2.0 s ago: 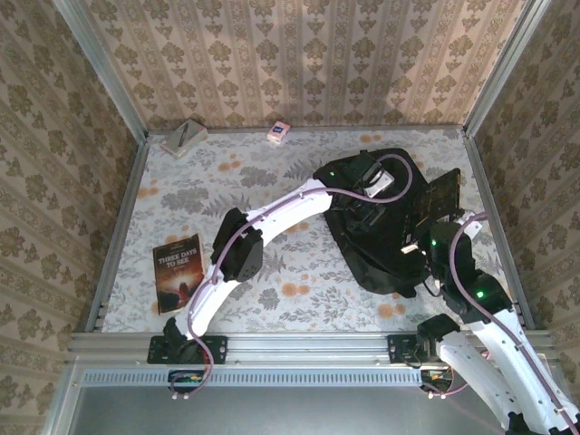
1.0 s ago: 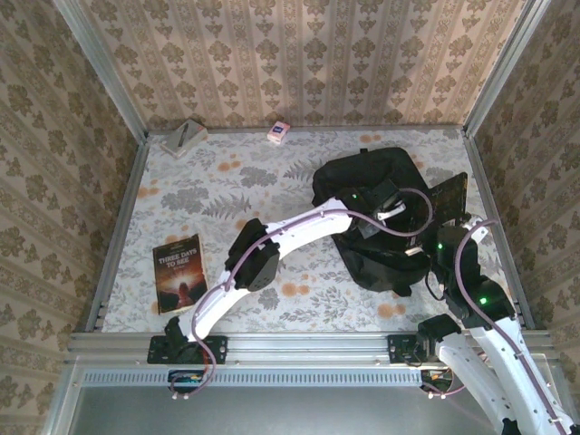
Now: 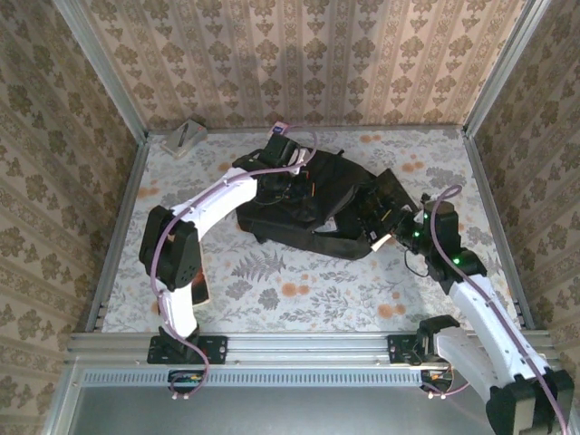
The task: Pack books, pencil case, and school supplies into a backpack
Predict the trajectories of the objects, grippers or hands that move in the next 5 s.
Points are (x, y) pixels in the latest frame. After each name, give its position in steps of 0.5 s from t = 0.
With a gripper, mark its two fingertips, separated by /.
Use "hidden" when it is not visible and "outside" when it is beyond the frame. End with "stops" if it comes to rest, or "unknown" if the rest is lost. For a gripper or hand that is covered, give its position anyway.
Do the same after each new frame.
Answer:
black backpack: (313, 203) (304, 203) (305, 200) (306, 204) (312, 208) (320, 211) (324, 215) (328, 219) (331, 224) stops
black-covered book: (385, 208) (369, 208) (356, 202) (348, 201) (343, 200) hidden hidden hidden (337, 201) (336, 199) (335, 197)
left gripper: (313, 187)/(311, 192) (300, 182)/(299, 188) (295, 180)/(294, 185) (297, 181)/(296, 186) (299, 182)/(298, 187) (303, 183)/(302, 187) (306, 183)/(305, 187) (307, 182)/(306, 187) (309, 181)/(308, 186) (310, 178)/(309, 183) (312, 175)/(311, 179)
right gripper: (383, 216)/(387, 221) (374, 211)/(378, 217) (365, 203)/(368, 208) (350, 203)/(353, 208) (340, 203)/(343, 208) (321, 202)/(323, 207) (326, 207)/(329, 212) (337, 214)/(341, 219) (348, 221)/(353, 226) stops

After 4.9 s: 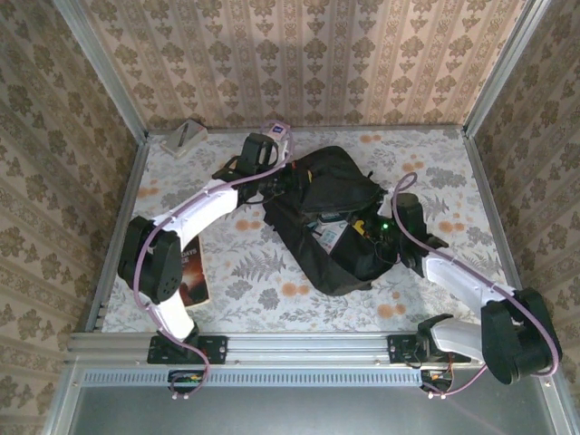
black backpack: (333, 220) (333, 220) (342, 215) (334, 215) (325, 208) (317, 198) stops
"Three Days to See" book: (180, 274) (180, 274) (180, 274) (180, 274) (180, 274) (180, 274) (180, 274) (180, 274) (185, 272) (204, 266) (208, 265)
left gripper: (311, 175)/(310, 179) (315, 173)/(315, 178) (324, 177)/(324, 181) (322, 172)/(322, 177) (312, 169)/(312, 174) (301, 170)/(302, 175) (303, 184)/(298, 194) (220, 229)/(204, 244) (222, 242)/(202, 262) (243, 233)/(218, 261) (220, 253)/(203, 278)
right gripper: (352, 218)/(354, 227) (338, 208)/(352, 225) (357, 198)/(353, 212) (355, 200)/(350, 212) (361, 199)/(363, 216) (372, 196)/(385, 223) (343, 197)/(361, 218) (312, 222)/(322, 234) (300, 233)/(309, 243) (290, 241)/(300, 248) (252, 248)/(261, 259)

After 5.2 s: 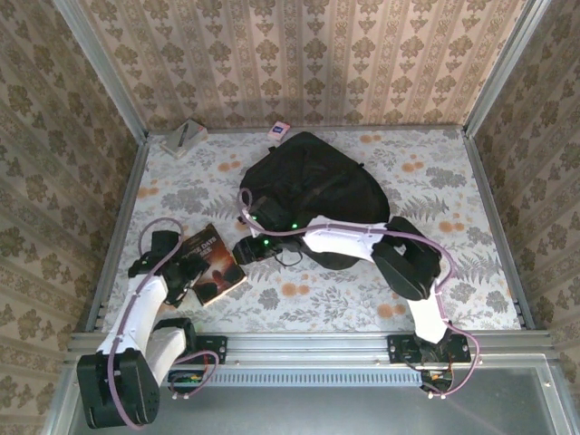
black backpack: (315, 198) (315, 198) (315, 198) (316, 198) (319, 196) (324, 191) (326, 188) stops
"Three Days to See" book: (208, 265) (208, 265) (208, 266) (220, 264) (239, 257) (245, 252) (247, 247) (244, 237) (227, 209) (220, 192) (221, 190)
left gripper: (207, 265)/(194, 286) (205, 266)/(194, 289) (204, 266)/(194, 290) (210, 260)/(198, 287) (222, 254)/(208, 281) (232, 253)/(220, 272) (232, 253)/(227, 262) (229, 237)/(227, 244) (217, 213)/(216, 219) (214, 198)/(213, 205) (215, 197)/(214, 204)
right gripper: (234, 251)/(242, 264) (223, 248)/(229, 262) (224, 249)/(229, 262) (239, 251)/(242, 259) (258, 250)/(260, 256) (265, 248)/(266, 254) (268, 246)/(269, 252) (266, 238)/(268, 247) (259, 224)/(273, 242) (241, 211)/(247, 236) (241, 207)/(245, 224)

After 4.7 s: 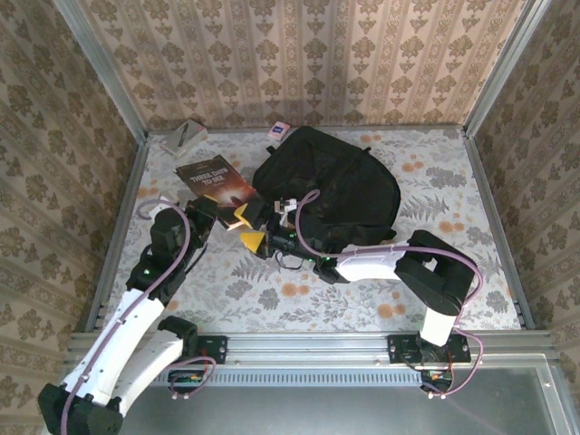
"Three Days to See" book: (219, 191) (223, 189) (232, 188) (260, 193) (272, 203) (274, 205) (301, 202) (364, 202) (403, 206) stops
left gripper: (213, 197)/(212, 203) (216, 198)/(216, 205) (218, 196)/(216, 206) (219, 189)/(213, 208) (239, 193)/(233, 208) (240, 194)/(235, 207) (257, 185)/(252, 201) (306, 168)/(298, 187) (344, 177)/(333, 187) (345, 198)/(335, 194) (335, 191)/(331, 190)
right gripper: (235, 213)/(240, 237) (245, 202)/(249, 216) (259, 194)/(261, 200) (284, 193)/(286, 199) (294, 198)/(296, 204) (298, 200)/(299, 206) (322, 200)/(324, 205) (377, 207)/(379, 212) (404, 216)/(408, 221) stops

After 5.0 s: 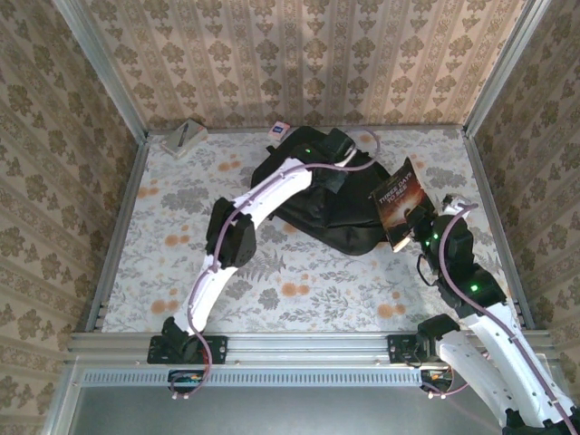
black backpack: (325, 189) (311, 193) (297, 196) (297, 198) (299, 200) (306, 204) (305, 201) (300, 202) (317, 219) (334, 224) (336, 220)
"Three Days to See" book: (403, 203) (388, 209) (374, 215) (354, 214) (334, 212) (316, 207) hidden hidden hidden hidden hidden
left gripper: (335, 191)/(331, 190) (319, 176)/(316, 178) (303, 160)/(301, 165) (301, 158)/(299, 163) (302, 158)/(301, 164) (308, 160)/(306, 166) (300, 158)/(299, 163) (294, 163)/(293, 169) (321, 183)/(319, 188) (340, 170)/(335, 179) (314, 132)/(308, 145)
right gripper: (406, 213)/(410, 217) (399, 215)/(402, 220) (392, 218)/(395, 223) (375, 214)/(377, 220) (355, 209)/(357, 214) (328, 199)/(330, 205) (324, 190)/(327, 201) (349, 193)/(354, 210) (374, 195)/(380, 212) (378, 186)/(383, 206) (364, 184)/(370, 204)

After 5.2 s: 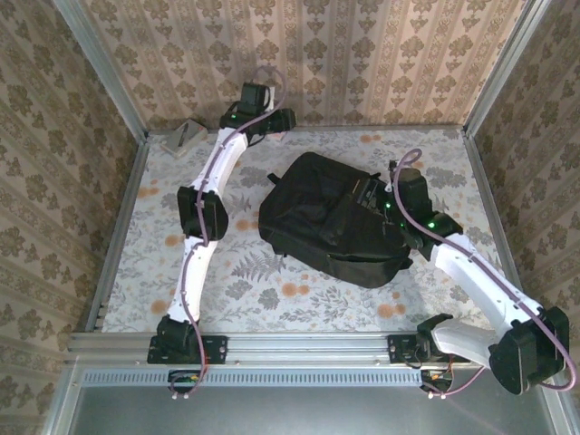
small pink box: (278, 131) (278, 131) (278, 131) (277, 132) (277, 132) hidden (277, 132) hidden hidden hidden (243, 169)
left gripper: (295, 116)/(290, 129) (280, 115)/(279, 130) (284, 117)/(283, 131) (282, 119)/(281, 133) (269, 132)/(266, 143) (283, 134)/(277, 143) (287, 117)/(282, 131) (286, 116)/(282, 131) (282, 125)/(277, 138) (276, 136)/(268, 149) (269, 147)/(258, 159)
right gripper: (355, 185)/(362, 205) (343, 193)/(351, 210) (338, 195)/(346, 210) (339, 194)/(347, 210) (346, 190)/(355, 207) (347, 189)/(356, 206) (343, 191)/(353, 206) (341, 193)/(350, 208) (341, 195)/(351, 209) stops

